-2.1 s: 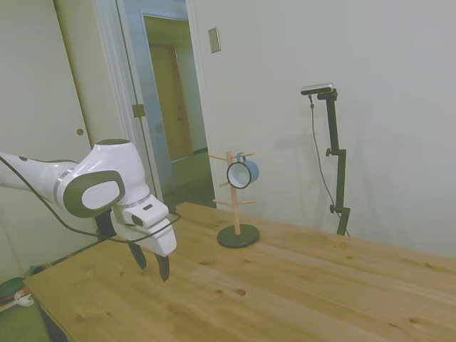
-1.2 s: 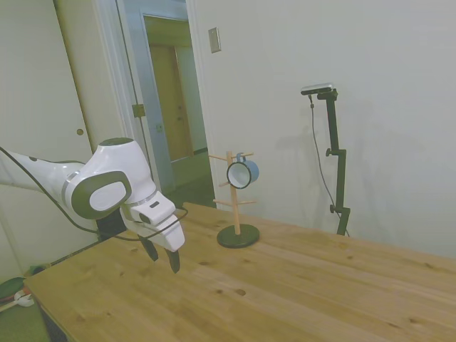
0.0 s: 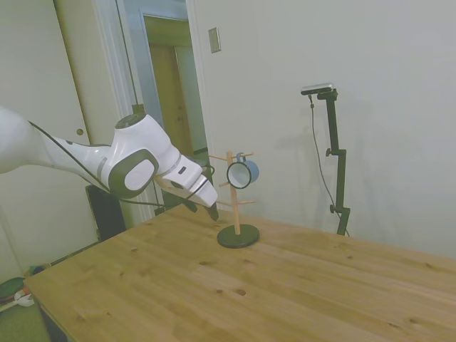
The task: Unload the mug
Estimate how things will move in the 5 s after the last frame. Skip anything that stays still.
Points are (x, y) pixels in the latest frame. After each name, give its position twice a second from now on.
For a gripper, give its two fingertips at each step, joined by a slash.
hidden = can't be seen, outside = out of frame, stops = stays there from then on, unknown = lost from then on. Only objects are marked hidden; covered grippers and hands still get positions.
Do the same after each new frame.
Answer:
blue enamel mug: (243, 173) (243, 173) (243, 173) (243, 173) (243, 173) (242, 170) (242, 169) (242, 168) (241, 167) (238, 164) (236, 163)
gripper: (215, 219)/(196, 211) (234, 197)/(214, 190) (248, 186)/(228, 180) (253, 178)/(234, 174) (254, 175)/(235, 172) (258, 166)/(238, 163) (256, 164)/(236, 162) (253, 164)/(238, 162) (247, 162)/(242, 161) (243, 162)/(243, 162) (240, 157)/(240, 157)

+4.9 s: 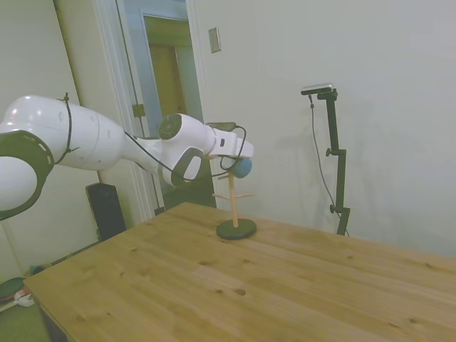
blue enamel mug: (237, 164) (236, 162) (244, 160) (244, 164) (240, 185) (238, 205) (235, 226) (225, 241) (208, 255) (201, 258) (212, 258)
gripper: (241, 158)/(241, 158) (241, 153)/(241, 153) (249, 150)/(249, 150) (251, 154)/(250, 154) (247, 175)/(247, 175) (246, 197)/(246, 197) (246, 220)/(245, 220) (238, 235)/(237, 235) (218, 244)/(217, 244) (212, 249)/(211, 249) (224, 251)/(224, 251)

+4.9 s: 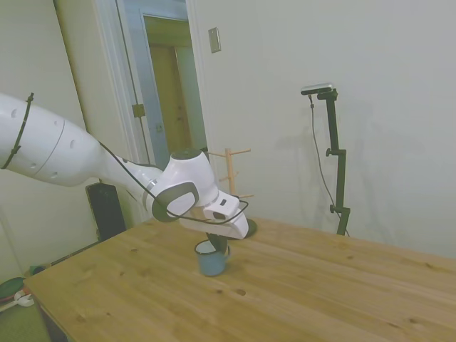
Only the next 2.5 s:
gripper: (224, 251)/(223, 250) (224, 251)/(224, 251) (224, 251)/(223, 251) (231, 251)/(218, 248) (234, 242)/(212, 238) (221, 225)/(196, 222)

